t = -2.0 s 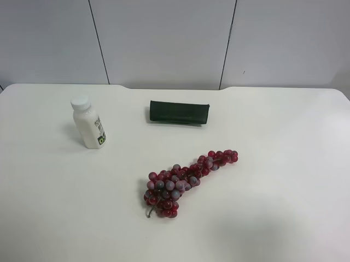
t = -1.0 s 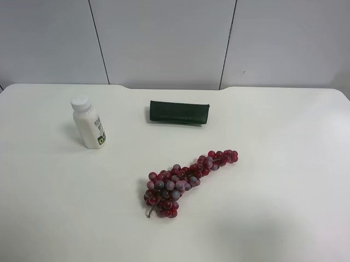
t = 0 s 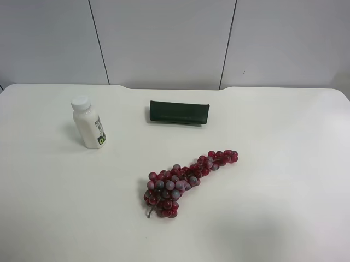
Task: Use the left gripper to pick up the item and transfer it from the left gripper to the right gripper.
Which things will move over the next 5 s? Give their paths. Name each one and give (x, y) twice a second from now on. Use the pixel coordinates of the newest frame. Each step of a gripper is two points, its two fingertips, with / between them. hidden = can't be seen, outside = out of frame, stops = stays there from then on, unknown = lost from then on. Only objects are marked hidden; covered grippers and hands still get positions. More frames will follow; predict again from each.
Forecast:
white milk bottle: (89, 123) (89, 123) (89, 123) (89, 123) (89, 123) (89, 123) (89, 123) (88, 124) (89, 122) (95, 113) (104, 92)
left gripper: outside outside (18, 81)/(67, 82) (40, 90)/(85, 90) (53, 100)/(96, 100) (58, 109)/(100, 107) (61, 117)/(103, 115) (69, 120)/(99, 118) (73, 118)/(98, 116) (79, 111)/(105, 106) (86, 91)/(112, 83)

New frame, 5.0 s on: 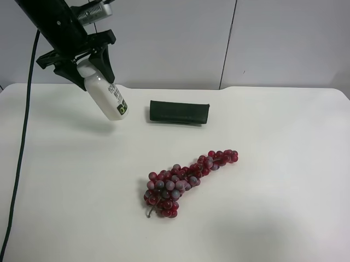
white milk bottle: (104, 92) (129, 83) (138, 102) (143, 117) (147, 117) (148, 117) (149, 117) (152, 114) stops
left gripper: (86, 91)/(112, 83) (110, 81)/(137, 72) (114, 99)/(145, 88) (115, 114)/(148, 99) (117, 113)/(151, 97) (117, 113)/(151, 97) (117, 112)/(151, 97) (121, 111)/(155, 93) (124, 110)/(156, 90) stops
right gripper: outside outside outside outside outside outside outside (349, 161)/(306, 103) (262, 149)/(258, 94) (175, 140)/(205, 87) (152, 143)/(179, 90)

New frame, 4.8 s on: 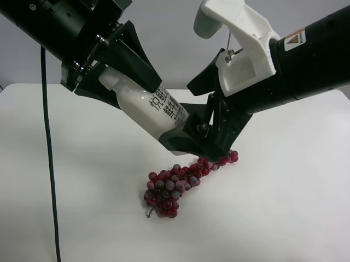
left gripper: (124, 110)/(156, 90) (124, 110)/(156, 90) (124, 110)/(157, 90) (124, 111)/(159, 87) (124, 113)/(165, 80) (125, 115)/(170, 73) (72, 98)/(126, 58) (12, 78)/(76, 41) outside outside outside
right gripper: (160, 141)/(188, 88) (141, 146)/(167, 94) (144, 140)/(163, 100) (146, 138)/(162, 104) (147, 138)/(162, 105) stops

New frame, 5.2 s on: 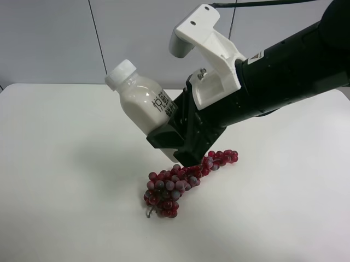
white milk bottle: (154, 112) (159, 89) (192, 75) (234, 66) (265, 78) (277, 112) (273, 136) (269, 146) (267, 146) (263, 147) (264, 147)
right gripper: (148, 140)/(164, 107) (147, 115)/(162, 90) (177, 96)/(189, 76) (218, 84)/(228, 68) (250, 93)/(257, 80) (263, 122)/(269, 111) (260, 142)/(268, 131) (256, 150)/(268, 136) (253, 150)/(267, 132) (255, 139)/(265, 120) (280, 136)/(293, 111)

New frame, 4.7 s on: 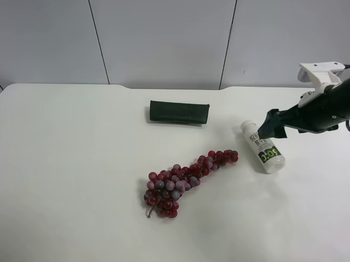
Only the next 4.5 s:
right gripper: (259, 134)/(270, 114) (297, 138)/(312, 109) outside outside outside outside outside outside outside outside

